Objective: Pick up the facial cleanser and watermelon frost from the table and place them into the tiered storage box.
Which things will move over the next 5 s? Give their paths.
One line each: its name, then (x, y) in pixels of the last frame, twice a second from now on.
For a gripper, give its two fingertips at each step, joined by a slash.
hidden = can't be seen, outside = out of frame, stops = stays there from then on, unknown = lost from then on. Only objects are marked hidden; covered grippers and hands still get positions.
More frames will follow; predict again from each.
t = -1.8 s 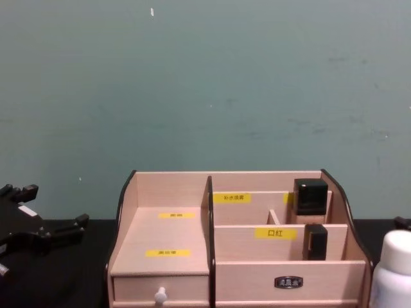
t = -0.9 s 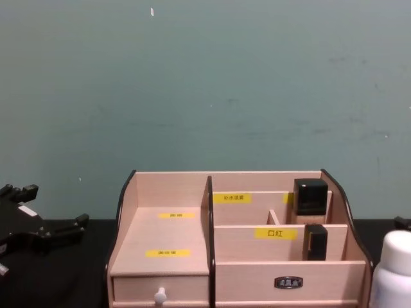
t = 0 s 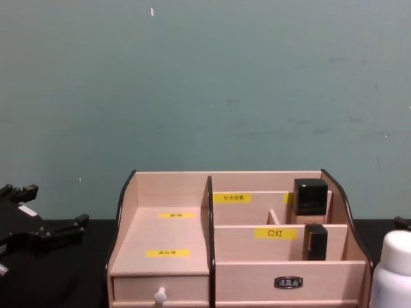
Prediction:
robot's right gripper: (402, 224)/outside (406, 220)/outside outside outside outside outside outside (399, 307)/outside (374, 298)/outside (363, 298)/(404, 270) (355, 298)/(395, 269)

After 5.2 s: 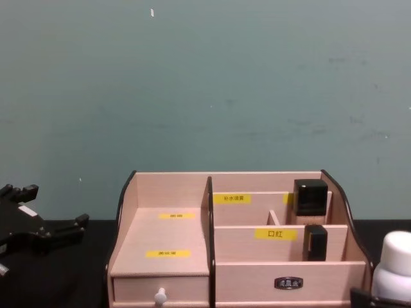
white spray bottle: (392, 304) (393, 304) (390, 297) (386, 287) (350, 206) (303, 168) (282, 161) (273, 159) (264, 157) (260, 157) (258, 162)
robot's right gripper: (355, 298)/(396, 270) (360, 293)/(390, 272) (363, 290)/(387, 274) (358, 270)/(381, 254) (321, 186)/(344, 175) (272, 145)/(295, 138) (254, 143)/(277, 136) (250, 140)/(273, 133) (239, 142)/(263, 133) (236, 140)/(259, 131) (233, 147)/(257, 139)

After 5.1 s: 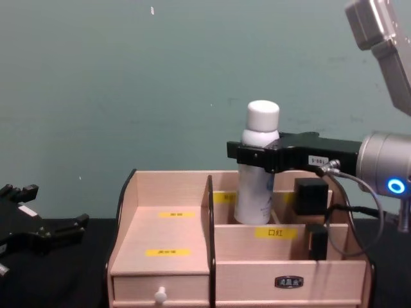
white spray bottle: (258, 163) (258, 173) (258, 183) (258, 190) (257, 195) (253, 203) stops
robot's right gripper: (233, 149)/(256, 140) (233, 157)/(256, 148) (232, 168)/(255, 159) (234, 177)/(257, 168) (232, 179)/(259, 168) (228, 177)/(266, 162) (238, 151)/(276, 134) (278, 188)/(322, 164) (306, 303)/(352, 262) outside/(362, 300) outside

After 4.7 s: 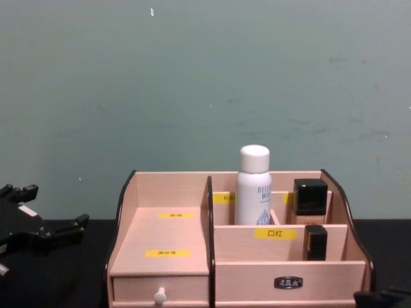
cream jar with blue lid: hidden hidden hidden hidden hidden hidden hidden hidden hidden (286, 307) (255, 279)
robot's right gripper: outside/(361, 303) outside outside outside outside outside outside outside outside outside (239, 268)/(274, 243)

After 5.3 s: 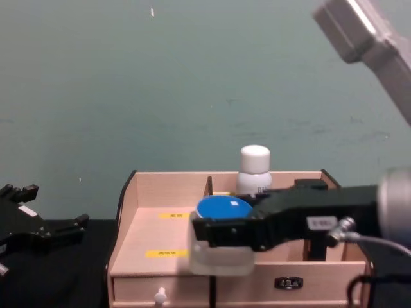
cream jar with blue lid: (222, 236) (186, 216) (172, 205) (171, 203) (171, 203) (173, 210) (174, 216) (173, 220) stops
robot's right gripper: (203, 229)/(238, 206) (162, 206)/(198, 186) (152, 197)/(187, 179) (151, 194)/(185, 177) (153, 196)/(186, 179) (154, 204)/(187, 187) (156, 208)/(189, 191) (152, 211)/(194, 189) (152, 191)/(198, 169) (193, 120)/(245, 101) (318, 100)/(377, 86)

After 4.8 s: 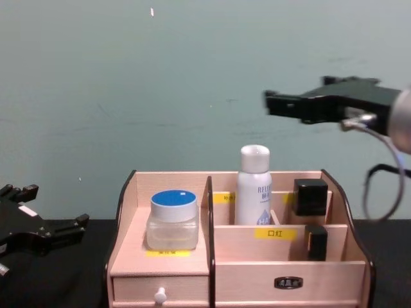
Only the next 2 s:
robot's right gripper: (278, 98)/(335, 83) (352, 124)/outside (350, 176)/(407, 164) stops

